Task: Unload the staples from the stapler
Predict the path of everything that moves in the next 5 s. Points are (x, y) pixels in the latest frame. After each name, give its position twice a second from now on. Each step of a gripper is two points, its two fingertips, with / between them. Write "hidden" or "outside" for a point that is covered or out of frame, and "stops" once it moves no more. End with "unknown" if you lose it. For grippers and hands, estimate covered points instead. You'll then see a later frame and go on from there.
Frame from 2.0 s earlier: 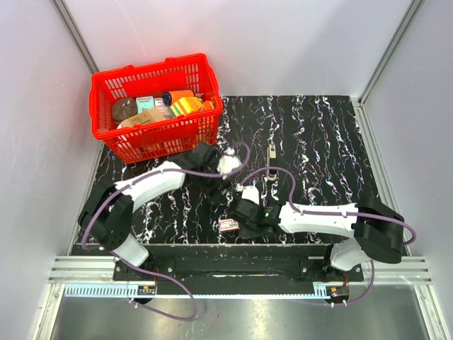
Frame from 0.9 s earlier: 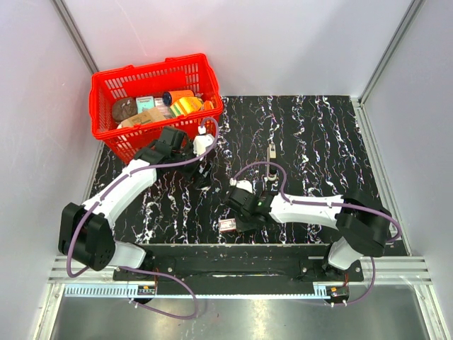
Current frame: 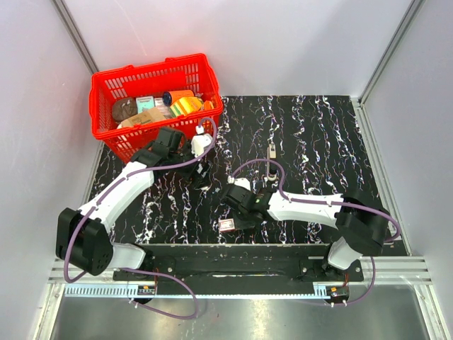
small silver staple strip: hidden (241, 237) (241, 237) hidden hidden (234, 200) (217, 200) (208, 201) (207, 202) (207, 201) (217, 193)
left gripper: (197, 188)/(208, 184) (196, 188)/(207, 184) (195, 188)/(206, 184) (195, 189)/(205, 185) (193, 191)/(204, 187) (192, 164)/(197, 159) (199, 180)/(203, 175) (204, 191)/(207, 184) (205, 195)/(208, 188) (205, 197)/(209, 189) (204, 191)/(209, 184)
right gripper: (236, 229)/(241, 229) (236, 230)/(241, 231) (236, 237)/(241, 237) (236, 244)/(239, 244) (239, 240)/(242, 240) (234, 211)/(236, 209) (217, 206)/(218, 203) (210, 208)/(210, 205) (209, 208)/(209, 205) (207, 205)/(207, 201) (217, 197)/(217, 193)

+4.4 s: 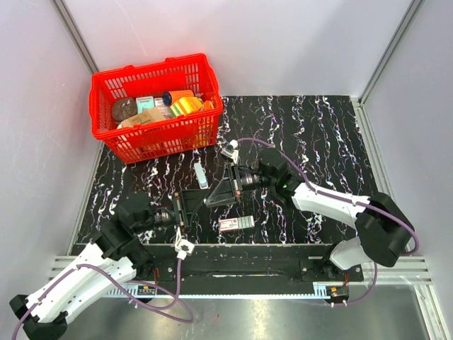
small silver staple strip: (205, 202) (215, 194) (225, 187) (231, 188) (230, 199) (230, 203) (227, 205) stops
left gripper: (205, 198)/(210, 190) (204, 192)/(209, 185) (204, 186)/(208, 180) (207, 194)/(211, 189) (214, 214)/(219, 210) (222, 216)/(226, 212) stops
right gripper: (206, 206)/(206, 203) (216, 198)/(216, 194) (225, 190)/(226, 186) (231, 190)/(232, 187) (231, 201)/(232, 198) (230, 206)/(231, 203) (227, 207)/(228, 204) stops

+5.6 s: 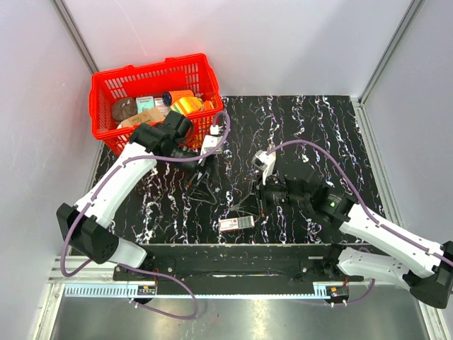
left gripper: (214, 204)/(217, 202) (210, 196)/(213, 194) stops
right gripper: (231, 210)/(232, 208) (241, 222)/(243, 220) (228, 228)/(230, 226) (226, 228)/(228, 226) (225, 229)/(227, 227) (225, 228)/(227, 226) (224, 226)/(226, 224) (222, 224)/(224, 221) stops

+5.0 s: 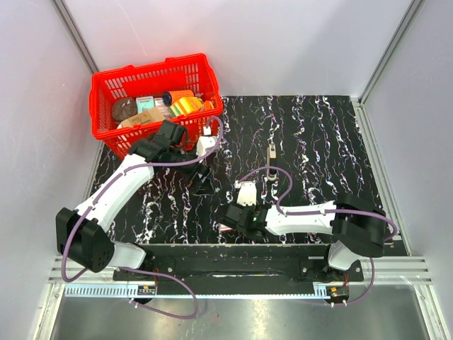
small silver staple strip: (217, 191) (217, 191) hidden hidden hidden hidden hidden hidden (246, 161) (244, 158) (243, 153)
left gripper: (212, 195)/(214, 193) (211, 195)/(214, 193) (212, 194)/(218, 193) (216, 192)/(222, 190) (217, 194)/(223, 192) (216, 193)/(220, 192) (214, 190)/(216, 190) (222, 182)/(224, 181) (243, 162)/(245, 161) (245, 155)/(246, 154) (244, 151)/(245, 149)
right gripper: (219, 222)/(222, 218) (225, 221)/(227, 217) (260, 195)/(263, 193) (268, 205)/(270, 202) (268, 204)/(270, 201) (269, 204)/(271, 201) (269, 204)/(271, 201) (266, 198)/(267, 194) (259, 181)/(256, 174) (248, 167)/(245, 161) (244, 160)/(242, 156)

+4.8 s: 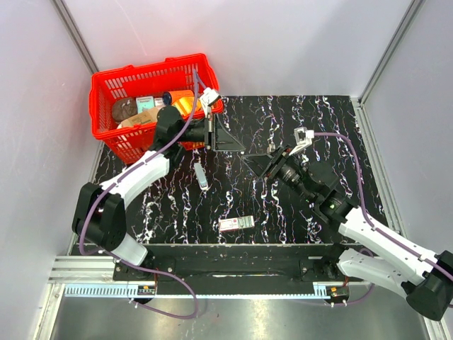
small silver staple strip: (243, 153) (242, 154) (242, 154) (240, 154) (239, 158) (236, 178) hidden hidden hidden hidden hidden
left gripper: (244, 151)/(246, 149) (244, 151)/(245, 150) (243, 152)/(245, 150) (242, 152)/(243, 150) (241, 152)/(242, 149) (238, 155)/(240, 151) (234, 169)/(237, 166) (228, 193)/(233, 191) (225, 200)/(230, 198) (215, 206)/(223, 207) (203, 215)/(214, 220)
right gripper: (243, 161)/(241, 157) (244, 158)/(243, 154) (243, 157)/(242, 152) (241, 156)/(241, 152) (242, 156)/(241, 152) (245, 159)/(244, 156) (258, 179)/(257, 175) (265, 194)/(264, 188) (269, 206)/(267, 201) (263, 213)/(262, 210) (255, 220)/(254, 217)

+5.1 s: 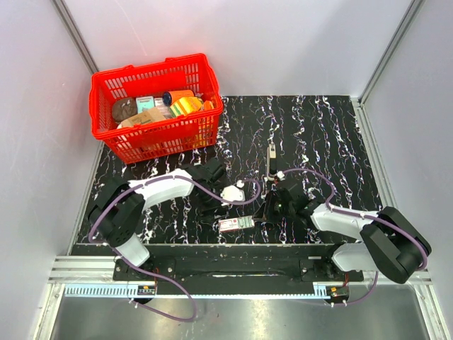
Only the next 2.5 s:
small red and white staple box: (236, 224) (235, 224) (229, 225) (225, 225) stops
left gripper: (202, 216)/(213, 222) (205, 225)/(217, 227) (207, 225)/(216, 227) (210, 223)/(219, 226) (205, 208)/(216, 208) (200, 193)/(213, 190)
right gripper: (254, 220)/(253, 217) (252, 223)/(251, 220) (243, 225)/(243, 222) (236, 225)/(237, 222) (240, 214)/(240, 211) (244, 200)/(243, 196)

